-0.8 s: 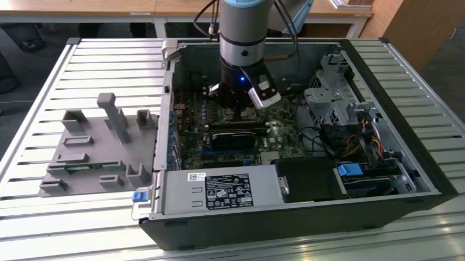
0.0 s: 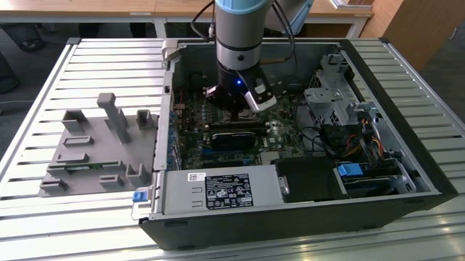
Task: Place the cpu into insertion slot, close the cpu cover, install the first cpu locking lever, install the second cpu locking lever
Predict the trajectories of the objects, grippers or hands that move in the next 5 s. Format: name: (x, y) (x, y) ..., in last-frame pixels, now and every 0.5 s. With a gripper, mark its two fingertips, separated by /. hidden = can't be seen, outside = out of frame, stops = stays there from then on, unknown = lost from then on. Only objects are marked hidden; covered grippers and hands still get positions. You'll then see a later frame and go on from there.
gripper: (238, 129)/(237, 129) (237, 130)/(237, 130) (233, 132)/(233, 132) (232, 132)/(232, 132) (230, 132)/(230, 132) (230, 132)/(230, 132) (229, 132)/(229, 132) (229, 132)/(228, 132) stops

